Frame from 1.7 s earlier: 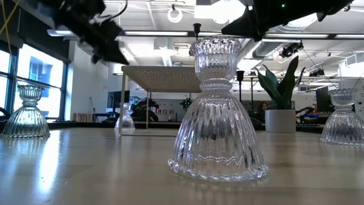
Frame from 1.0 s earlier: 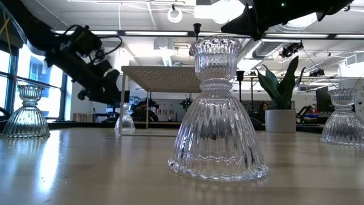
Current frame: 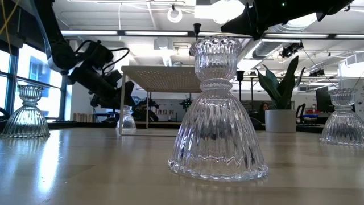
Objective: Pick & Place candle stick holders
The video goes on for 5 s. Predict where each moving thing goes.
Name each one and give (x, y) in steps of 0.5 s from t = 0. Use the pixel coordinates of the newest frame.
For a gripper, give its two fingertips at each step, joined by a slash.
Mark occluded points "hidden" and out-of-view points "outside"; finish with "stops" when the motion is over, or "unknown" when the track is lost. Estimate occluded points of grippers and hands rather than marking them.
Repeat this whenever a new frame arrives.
clear ribbed glass candle holder: (126, 118) (123, 116) (118, 100) (122, 64) (142, 60) (151, 68) (153, 71) stops
robot's left gripper: (123, 107)/(134, 105) (127, 107)/(133, 106) (121, 92)/(127, 91) (121, 49)/(125, 44) (149, 57)/(154, 53) (155, 63)/(159, 59) (158, 67)/(162, 64) (157, 69)/(162, 65) (158, 66)/(164, 61) (157, 56)/(163, 51) (137, 59)/(138, 58)

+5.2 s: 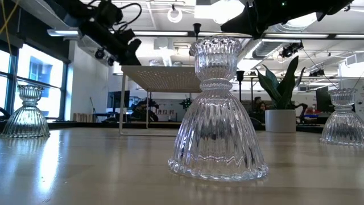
robot's left gripper: (142, 69)/(142, 69) (146, 75)/(147, 75) (140, 67)/(141, 67) (127, 68)/(127, 68) (123, 76)/(123, 76) (123, 76)/(123, 75) (124, 74)/(124, 73) (121, 74)/(121, 73) (113, 55)/(113, 55) (77, 42)/(76, 41) (31, 38)/(29, 37)
robot's right gripper: (220, 28)/(220, 28) (220, 29)/(220, 29) (221, 30)/(221, 30) (228, 15)/(228, 15) (259, 37)/(259, 37) (258, 45)/(259, 49) (246, 81)/(247, 82) (235, 74)/(235, 74) (230, 73)/(230, 73) (228, 71)/(228, 71) (224, 66)/(224, 66)

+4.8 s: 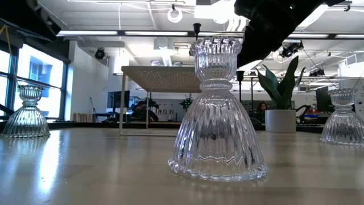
robot's left gripper: (55, 38)/(54, 37) outside outside outside outside outside outside outside outside outside outside
robot's right gripper: (227, 70)/(227, 70) (222, 64)/(222, 64) (219, 60)/(219, 60) (219, 59)/(219, 59) (217, 56)/(217, 56) stops

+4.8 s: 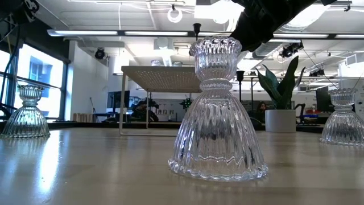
tall black metal candlestick: hidden hidden hidden (176, 72) (177, 79) (181, 78) stops
robot's left gripper: outside outside outside (175, 45)/(175, 45) (177, 54)/(177, 54) (176, 53)/(174, 46) (141, 24)/(140, 22) (125, 26)/(124, 25) (126, 29)/(126, 29) stops
robot's right gripper: (216, 55)/(216, 55) (215, 54)/(215, 54) (215, 54)/(215, 54) (215, 54)/(215, 54) (215, 54)/(215, 54) (215, 54)/(215, 54) (213, 57)/(213, 57) (197, 52)/(200, 56) (177, 40)/(183, 51) (176, 43)/(179, 48) (176, 45)/(176, 46)

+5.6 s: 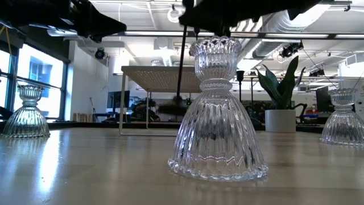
tall black metal candlestick: (181, 54) (197, 21) (203, 22) (203, 44) (200, 48) stops
robot's left gripper: (127, 29)/(127, 29) (127, 29)/(127, 28) (127, 27)/(127, 26) (127, 26)/(127, 26) (127, 26)/(127, 26) (127, 26)/(127, 26) (127, 26)/(127, 26) (127, 26)/(127, 26) (120, 48)/(120, 47) (56, 54)/(53, 50) (45, 76)/(35, 71)
robot's right gripper: (180, 16)/(180, 17) outside (201, 12)/(201, 13) (199, 27)/(199, 28) (196, 32)/(197, 33) (197, 32)/(197, 33) (195, 30)/(198, 33) (207, 22)/(211, 26) (220, 36)/(220, 37) (224, 39)/(224, 39) (224, 38)/(224, 38)

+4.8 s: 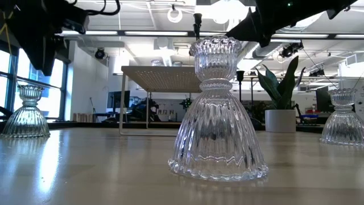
green ribbed glass candle holder: (27, 113) (27, 113) (26, 112) (48, 97) (105, 65) (161, 32) (176, 63) (175, 67) (175, 67) (171, 67) (169, 67)
robot's left gripper: (47, 74)/(39, 69) (41, 90)/(29, 88) (38, 97)/(29, 97) (47, 83)/(42, 79) (93, 10)/outside (156, 25)/(157, 19) (172, 56)/(173, 56) (173, 58)/(175, 58) (171, 59)/(172, 58) (169, 49)/(170, 47) (170, 59)/(171, 57)

